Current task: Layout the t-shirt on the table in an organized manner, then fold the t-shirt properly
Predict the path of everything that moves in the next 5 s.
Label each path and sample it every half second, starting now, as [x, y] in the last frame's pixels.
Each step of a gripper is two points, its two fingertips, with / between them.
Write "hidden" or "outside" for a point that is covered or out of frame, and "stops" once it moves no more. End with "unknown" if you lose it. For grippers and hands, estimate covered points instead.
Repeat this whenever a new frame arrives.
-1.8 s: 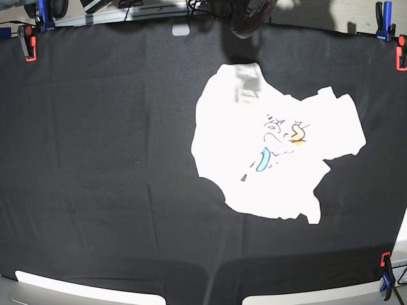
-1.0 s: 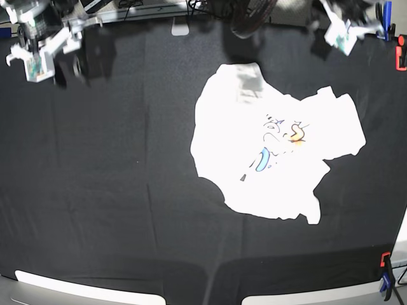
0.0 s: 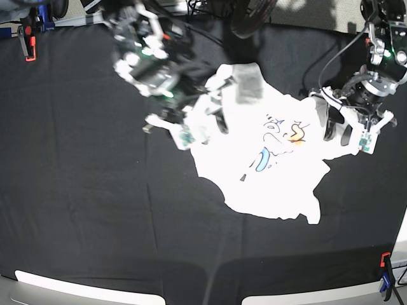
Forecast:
robot's right gripper: [222, 135]/[205, 144] [252, 127]/[236, 134] [244, 130]/[244, 130] [233, 117]/[233, 117] [155, 122]/[155, 122] [203, 112]/[183, 122] [252, 121]/[231, 131] [254, 112]/[235, 120] [253, 119]/[236, 126] [269, 108]/[267, 110] [258, 117]/[258, 118]

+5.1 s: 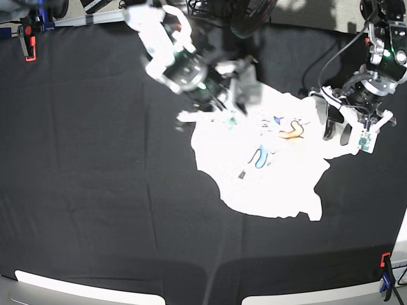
white printed t-shirt: [270, 143] [254, 140] [202, 141] [151, 124] stops
robot's left gripper: [340, 140]/[326, 136] [340, 140]/[326, 136] [340, 138]/[326, 134] [339, 138]/[326, 133] [316, 138]/[304, 135] [302, 123]/[292, 121] [307, 128]/[295, 125] [305, 129]/[294, 125] [293, 115]/[283, 112] [275, 108]/[268, 103] [284, 112]/[277, 109]
robot's right gripper: [252, 122]/[252, 122] [143, 96]/[143, 96] [35, 106]/[35, 106] outside outside outside outside stops

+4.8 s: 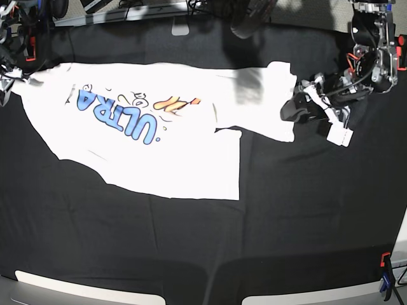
white printed t-shirt: [151, 121] [151, 120] [151, 119] [156, 115] [160, 113] [161, 111] [162, 111] [161, 112] [159, 112] [155, 109] [153, 107]
robot's left gripper: [287, 115]/[279, 112] [277, 105]/[269, 103] [260, 90]/[260, 90] [242, 22]/[242, 22] [245, 12]/[239, 5] [247, 14]/[237, 1] [247, 14]/[237, 1] [247, 14]/[237, 1] [247, 15]/[237, 2] [250, 54]/[240, 39] [290, 115]/[273, 103]
robot's right gripper: outside outside outside [19, 148]/[8, 145] [135, 196]/[119, 202] [189, 217]/[177, 222] [195, 189]/[185, 194] [192, 194]/[192, 194] [132, 217]/[131, 217] [41, 197]/[41, 197] [20, 181]/[20, 180]

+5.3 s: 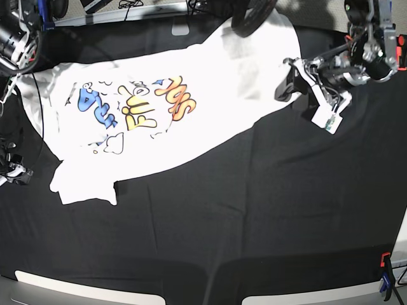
robot's left gripper: [292, 103]/[277, 95] [293, 96]/[279, 89] [296, 99]/[282, 92] [270, 83]/[259, 75] [279, 104]/[267, 97] [306, 102]/[293, 93] [305, 117]/[293, 110] [281, 105]/[270, 100] [259, 86]/[250, 80] [256, 63]/[247, 57] [249, 44]/[242, 39]

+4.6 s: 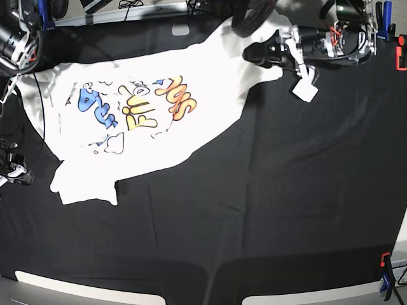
white printed t-shirt: [150, 106] [151, 106] [151, 107] [151, 107] [151, 106] [151, 106] [158, 110] [167, 115] [160, 114] [155, 114] [155, 114]
robot's left gripper: [255, 58]/[247, 52] [247, 49]/[242, 45] [249, 91]/[244, 84] [263, 85]/[253, 79] [274, 94]/[262, 88] [265, 73]/[254, 68] [263, 73]/[262, 73] [305, 129]/[305, 129] [257, 95]/[256, 95] [237, 91]/[230, 85] [240, 90]/[234, 86]

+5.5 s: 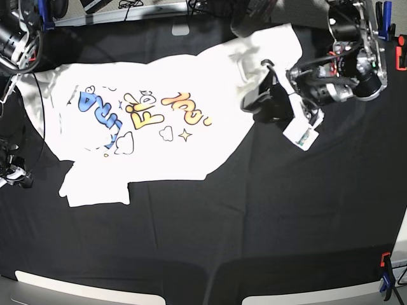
robot's left gripper: [252, 111]/[243, 102] [227, 105]/[217, 94] [253, 101]/[242, 92] [246, 101]/[234, 92] [247, 99]/[236, 91] [239, 91]/[239, 91] [248, 112]/[247, 112] [248, 112]/[248, 111] [248, 111]/[248, 111] [251, 112]/[251, 112] [271, 158]/[271, 158]
robot's right gripper: [29, 185]/[29, 185] [29, 186]/[29, 185] [29, 186]/[29, 185] [29, 186]/[29, 185] [29, 186]/[29, 185] [29, 186]/[29, 185] [30, 197]/[19, 192] [67, 212]/[54, 206] [73, 194]/[61, 186] [69, 193]/[68, 192] [63, 209]/[63, 209]

